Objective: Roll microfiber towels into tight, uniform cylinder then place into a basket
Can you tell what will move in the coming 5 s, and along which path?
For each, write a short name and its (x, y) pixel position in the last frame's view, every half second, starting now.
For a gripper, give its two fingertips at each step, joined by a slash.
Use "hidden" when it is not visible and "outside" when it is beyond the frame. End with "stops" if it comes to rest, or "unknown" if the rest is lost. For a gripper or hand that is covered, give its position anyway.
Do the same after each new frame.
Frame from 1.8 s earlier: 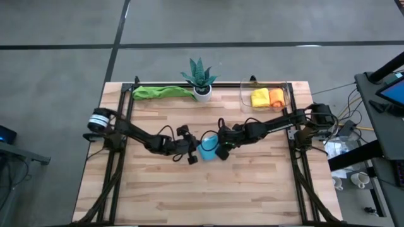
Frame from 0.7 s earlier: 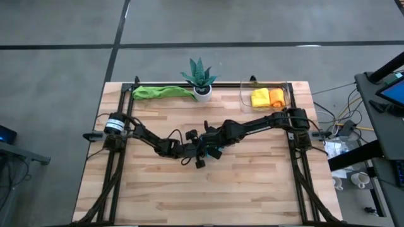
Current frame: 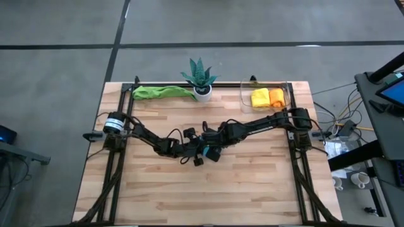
robot's left gripper: (207, 143)/(207, 143) (206, 144)/(206, 144) (206, 144)/(206, 144) (204, 142)/(204, 142) (199, 142)/(199, 142) (198, 139)/(198, 139) (199, 135)/(199, 135) (205, 138)/(205, 138) stops
robot's right gripper: (213, 146)/(216, 141) (212, 147)/(214, 141) (210, 148)/(211, 142) (210, 148)/(211, 142) (210, 148)/(211, 142) (207, 150)/(207, 144) (204, 153)/(204, 146) (204, 153)/(204, 146) (204, 152)/(204, 145) (210, 138)/(212, 133) (204, 143)/(205, 140)

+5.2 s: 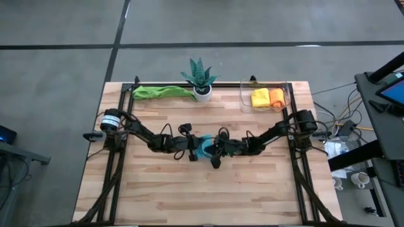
robot's left gripper: (204, 139)/(204, 139) (201, 135)/(201, 135) (200, 129)/(200, 129) (209, 145)/(209, 145) (211, 142)/(211, 142) (206, 134)/(206, 134) (194, 129)/(194, 129) (198, 141)/(198, 141) (201, 145)/(201, 146) stops
robot's right gripper: (204, 150)/(205, 149) (204, 153)/(204, 153) (204, 154)/(204, 153) (204, 154)/(204, 154) (204, 154)/(204, 154) (204, 153)/(204, 153) (204, 154)/(204, 154) (204, 154)/(204, 154) (204, 153)/(204, 153) (217, 144)/(219, 141) (212, 147)/(217, 142)

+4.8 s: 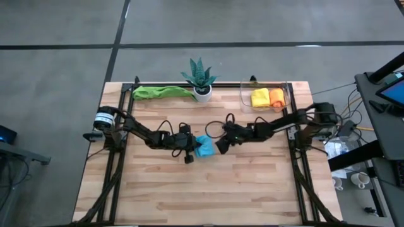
blue microfiber towel: (204, 146) (204, 146) (203, 146) (215, 136) (230, 123) (247, 93) (247, 94) stops
robot's right gripper: (215, 143)/(220, 139) (207, 151)/(211, 147) (203, 149)/(207, 146) (208, 147)/(208, 147) (233, 127)/(233, 127) (248, 99)/(248, 99) (252, 92)/(252, 92) (245, 97)/(245, 97) (249, 99)/(249, 99) (245, 101)/(247, 100) (244, 99)/(250, 97)

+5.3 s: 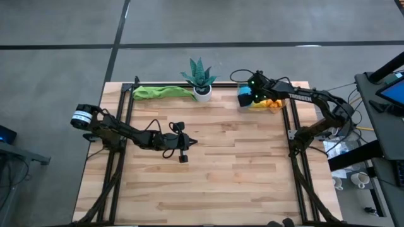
robot's left gripper: (197, 141)/(197, 141) (197, 142)/(197, 142) (197, 141)/(197, 141) (197, 142)/(197, 142) (197, 142)/(197, 142) (197, 141)/(197, 141) (197, 141)/(197, 141) (186, 112)/(186, 112) (188, 101)/(188, 107) (188, 90)/(188, 97) (182, 90)/(182, 94)
robot's right gripper: (244, 100)/(249, 99) (255, 93)/(258, 92) (250, 92)/(250, 92) (240, 92)/(240, 92) (240, 91)/(240, 91) (225, 95)/(225, 95) (234, 102)/(234, 102) (231, 108)/(231, 108) (234, 129)/(234, 129) stops

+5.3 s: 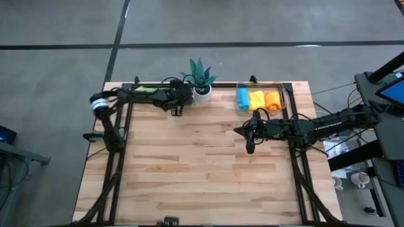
green microfiber towel: (162, 93) (189, 124) (196, 137) (204, 141) (204, 143) (202, 145) (202, 146) (203, 140) (204, 133) (188, 136) (198, 137)
robot's left gripper: (180, 95)/(180, 96) (189, 119)/(189, 119) (188, 128)/(188, 128) (199, 131)/(199, 131) (196, 139)/(196, 139) (198, 144)/(198, 144) (202, 147)/(202, 147) (201, 146)/(201, 146) (196, 125)/(196, 126) (188, 114)/(188, 114) (200, 120)/(200, 120)
robot's right gripper: (234, 130)/(234, 130) (233, 129)/(233, 129) (226, 130)/(226, 130) (224, 131)/(225, 127) (216, 149)/(216, 142) (209, 159)/(208, 155) (207, 157)/(206, 153) (208, 155)/(208, 155) (220, 133)/(220, 133) (225, 125)/(225, 125) (224, 129)/(224, 129)

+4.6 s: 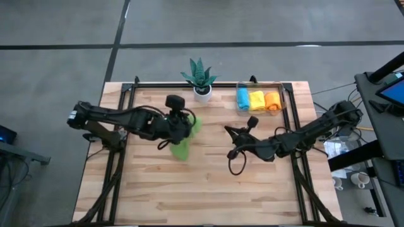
green microfiber towel: (184, 137) (201, 137) (174, 141) (186, 162) (186, 151) stops
robot's left gripper: (188, 114)/(188, 114) (194, 122)/(194, 122) (186, 117)/(186, 117) (190, 146)/(190, 146) (194, 130)/(194, 130) (193, 137)/(193, 137) (193, 137)/(193, 137) (193, 137)/(193, 137) (193, 136)/(193, 137) (193, 136)/(193, 136) (191, 134)/(191, 134)
robot's right gripper: (225, 126)/(225, 126) (225, 130)/(225, 130) (220, 138)/(221, 135) (214, 155)/(213, 149) (215, 162)/(214, 156) (212, 159)/(212, 153) (215, 158)/(215, 152) (212, 157)/(211, 152) (213, 159)/(212, 154) (212, 157)/(212, 156) (215, 151)/(215, 151)

